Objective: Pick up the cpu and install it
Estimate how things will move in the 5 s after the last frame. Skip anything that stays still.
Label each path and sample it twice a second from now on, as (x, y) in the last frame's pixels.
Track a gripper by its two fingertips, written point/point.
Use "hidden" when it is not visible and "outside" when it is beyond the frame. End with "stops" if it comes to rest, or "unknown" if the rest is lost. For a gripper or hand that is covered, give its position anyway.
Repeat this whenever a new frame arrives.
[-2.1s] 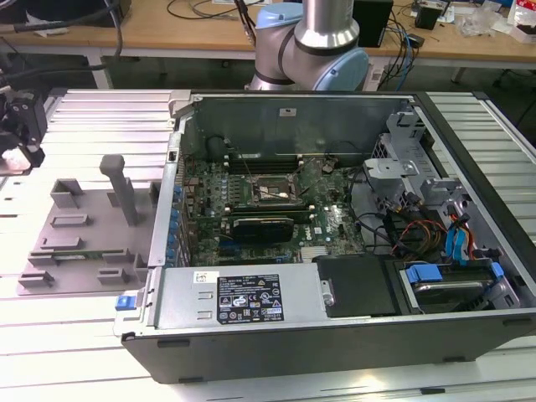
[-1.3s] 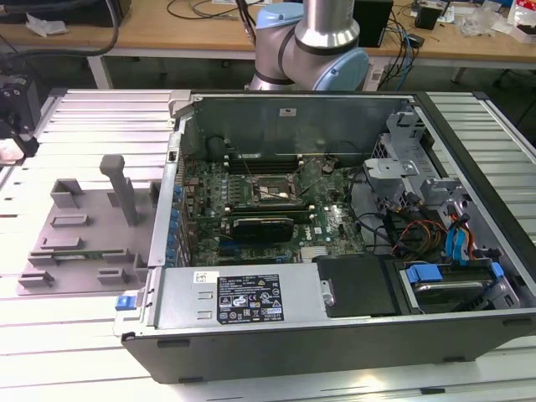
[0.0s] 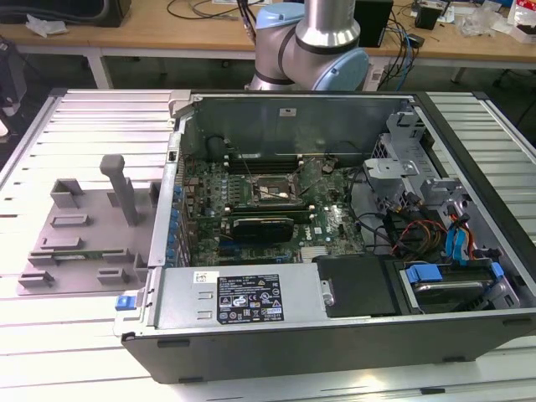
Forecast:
silver square CPU: (1, 130) (0, 126) hidden hidden hidden hidden hidden (0, 77) (2, 76) (16, 77) (32, 77)
gripper: (22, 136)/outside (17, 129)/outside (8, 115)/outside outside outside outside (9, 87)/outside (21, 87)/outside (33, 87)/outside (52, 87)/(8, 88) (65, 87)/(21, 88)

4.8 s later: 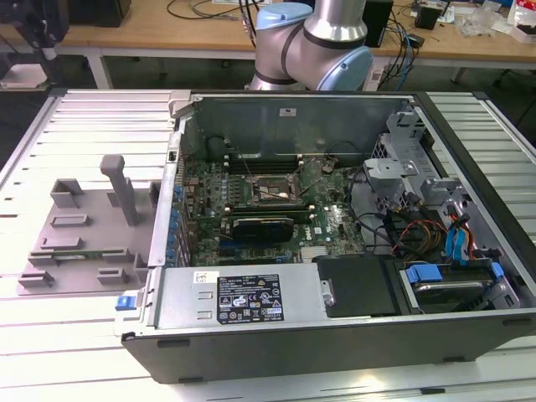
silver square CPU: (24, 77) (45, 78) (66, 78) (86, 79) (100, 79) (114, 79) (127, 79) (138, 79) (155, 79) (196, 85) (229, 91)
gripper: (60, 87)/(16, 88) (77, 87)/(33, 88) (97, 87)/(54, 89) (114, 87)/(72, 89) (124, 87)/(82, 89) (138, 87)/(96, 89) (151, 87)/(110, 89) (163, 88)/(122, 89) (181, 88)/(141, 90) (209, 90)/(169, 92) (244, 97)/(206, 99)

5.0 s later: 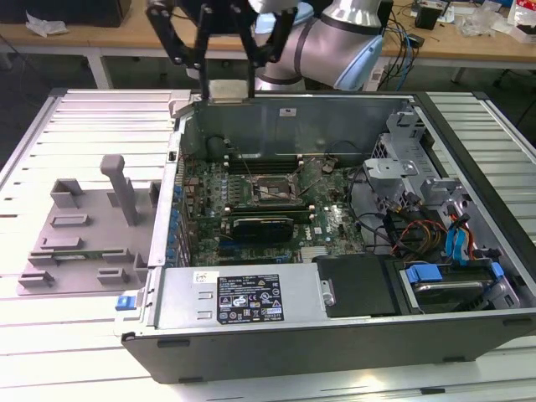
silver square CPU: (229, 91) (262, 103) (282, 112) (295, 120) (313, 131) (323, 141) (315, 147) (303, 153) (293, 155) (281, 159) (276, 162)
gripper: (244, 97)/(206, 99) (268, 105)/(231, 106) (296, 117)/(261, 118) (311, 125)/(277, 126) (327, 135)/(295, 136) (338, 144)/(307, 145) (331, 150)/(300, 152) (318, 156)/(288, 157) (309, 159)/(280, 160) (296, 159)/(269, 160) (288, 164)/(262, 165)

